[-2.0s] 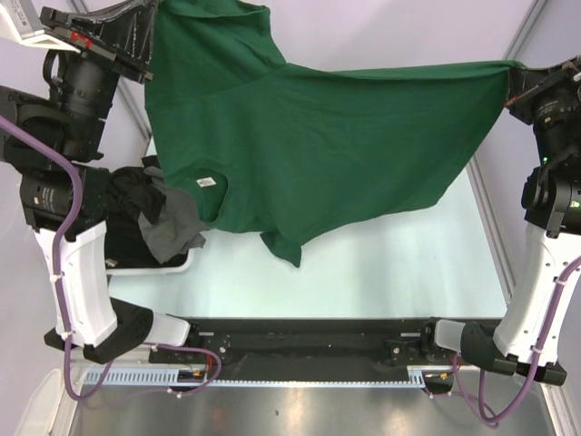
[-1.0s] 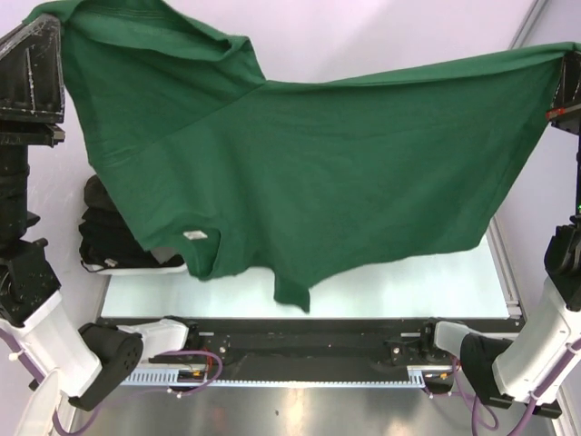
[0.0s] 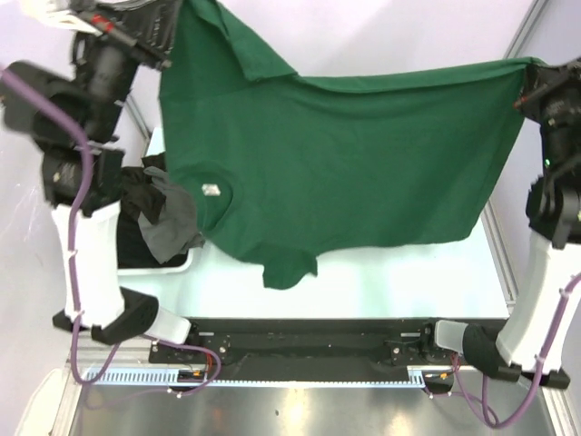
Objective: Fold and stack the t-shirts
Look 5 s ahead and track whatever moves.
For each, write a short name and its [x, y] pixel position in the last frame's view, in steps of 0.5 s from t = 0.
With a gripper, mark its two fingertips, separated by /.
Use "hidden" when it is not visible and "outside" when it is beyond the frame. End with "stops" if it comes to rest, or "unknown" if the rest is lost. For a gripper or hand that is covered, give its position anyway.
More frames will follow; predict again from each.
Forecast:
green t-shirt: [321, 153] [309, 111] [279, 129] [297, 212] [326, 257] [337, 253] [341, 239] [343, 231] stops
robot's left gripper: outside outside outside [20, 42]/[20, 42] [240, 118]/[240, 118] [283, 132]/[283, 132] [287, 113]/[287, 113] [282, 120]/[282, 120] [274, 121]/[274, 121] [254, 119]/[274, 107] [250, 124]/[271, 115]
robot's right gripper: [535, 65]/[535, 65] [508, 52]/[508, 52] [571, 70]/[571, 70] [576, 91]/[576, 91] [453, 197]/[453, 197] [428, 183]/[428, 183] [425, 164]/[425, 164] [425, 159]/[425, 159] [424, 156]/[424, 156] [409, 126]/[431, 138] [393, 133]/[419, 144]

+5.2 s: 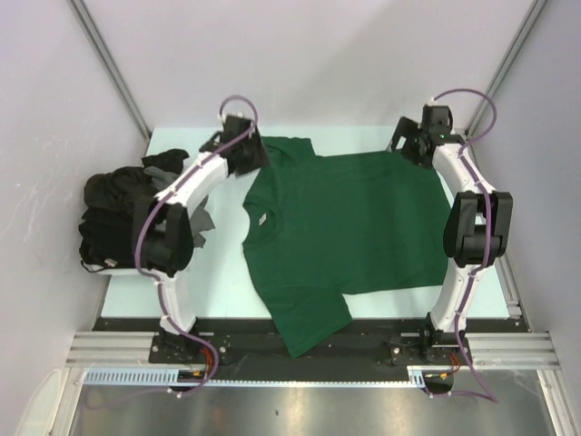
robot's left gripper: [251, 171]/[268, 164] [254, 198]/[266, 192] [238, 199]/[250, 193] [225, 193]/[236, 187] [256, 125]/[272, 117] [269, 151]/[281, 141] [256, 151]/[267, 139] [253, 140]/[266, 131] [281, 140]/[293, 131] [275, 147]/[285, 135] [257, 140]/[266, 126]
robot's right gripper: [389, 150]/[414, 161] [394, 158]/[418, 171] [398, 161]/[421, 175] [400, 161]/[423, 176] [399, 150]/[421, 165] [400, 149]/[421, 165] [402, 153]/[424, 169] [403, 153]/[424, 169] [402, 154]/[423, 170] stops

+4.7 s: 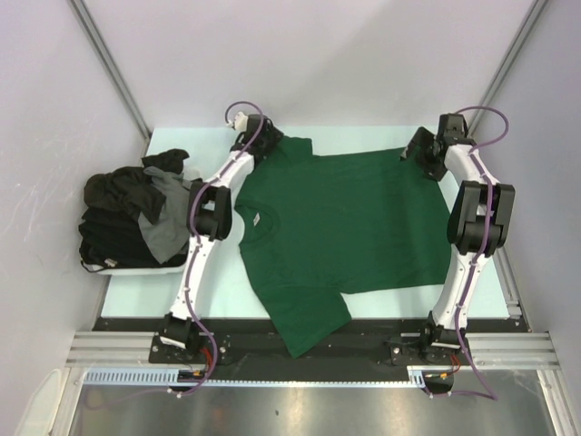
robot's left gripper: [270, 147]/[280, 134] [253, 136]/[265, 123] [245, 118]/[265, 106] [243, 244]/[261, 230] [248, 260]/[263, 250] [240, 256]/[254, 245] [229, 252]/[244, 243] [223, 204]/[248, 193] [248, 186]/[274, 177] [250, 190]/[276, 185] [254, 188]/[280, 186]
robot's right gripper: [402, 160]/[423, 175] [402, 156]/[424, 171] [408, 174]/[431, 191] [409, 219]/[432, 241] [413, 223]/[434, 245] [416, 221]/[436, 244] [415, 224]/[435, 247] [414, 183]/[434, 205] [392, 173]/[414, 189] [394, 188]/[420, 196] [390, 188]/[416, 195]

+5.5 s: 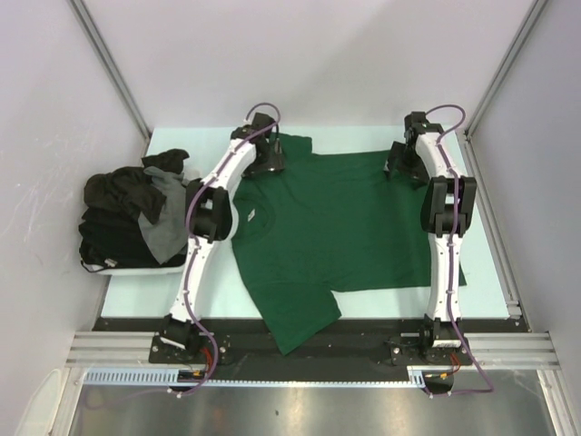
green t-shirt: [336, 225] [330, 211] [330, 208] stops
robot's left gripper: [251, 179]/[277, 174] [248, 162]/[271, 153] [241, 147]/[262, 136] [234, 118]/[260, 106] [253, 213]/[277, 198] [245, 254]/[268, 238] [251, 268]/[274, 255] [265, 322]/[283, 311] [273, 325]/[286, 314] [274, 318]/[281, 312] [274, 305]/[274, 305]
robot's right gripper: [389, 181]/[414, 189] [386, 158]/[409, 170] [384, 144]/[404, 157] [387, 124]/[410, 137] [385, 195]/[409, 211] [409, 206]/[431, 228] [412, 218]/[434, 239] [418, 224]/[439, 247] [426, 223]/[447, 247] [430, 225]/[452, 249] [436, 233]/[456, 257]

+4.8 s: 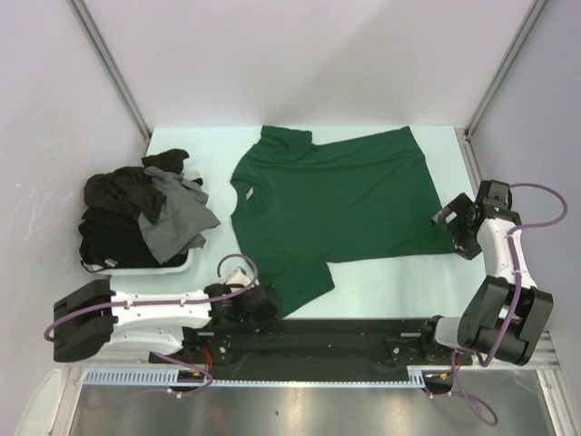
robot's left gripper: [277, 315]/[277, 315] [270, 297]/[270, 297] [266, 294]/[266, 294] [260, 295]/[260, 295] [261, 294]/[261, 294] stops
robot's right gripper: [433, 226]/[454, 250] [447, 238]/[463, 262] [450, 243]/[462, 261] [458, 243]/[464, 252] [457, 240]/[463, 250] [453, 245]/[462, 258] [454, 239]/[462, 250] [455, 241]/[464, 252] [453, 245]/[462, 255] [454, 246]/[459, 252] [452, 246]/[452, 246]

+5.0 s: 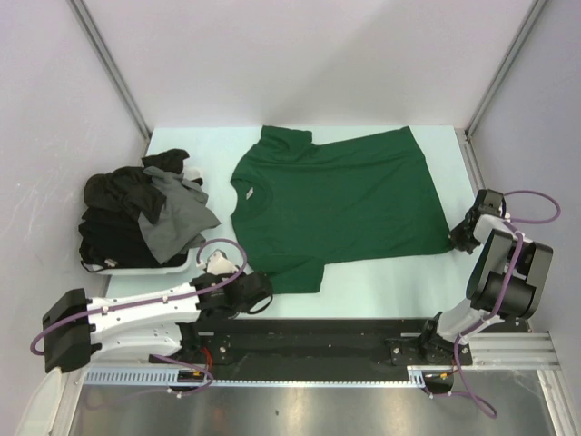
green t-shirt: [330, 203] [331, 202] [332, 196] [332, 191] [333, 186] stops
robot's left gripper: [259, 290]/[259, 290] [253, 279]/[253, 279] [247, 246]/[247, 246] [247, 229]/[247, 229] [251, 208]/[251, 208] [262, 192]/[262, 192] [260, 188]/[260, 188] [256, 202]/[256, 202] [253, 202]/[253, 202] [250, 201]/[250, 201] [247, 201]/[247, 201]
robot's right gripper: [452, 246]/[452, 246] [446, 248]/[446, 248] [443, 231]/[443, 231] [446, 216]/[446, 216] [449, 200]/[449, 200] [448, 198]/[448, 198] [448, 190]/[448, 190] [450, 192]/[450, 192] [451, 193]/[451, 193] [446, 193]/[446, 193] [446, 192]/[446, 192]

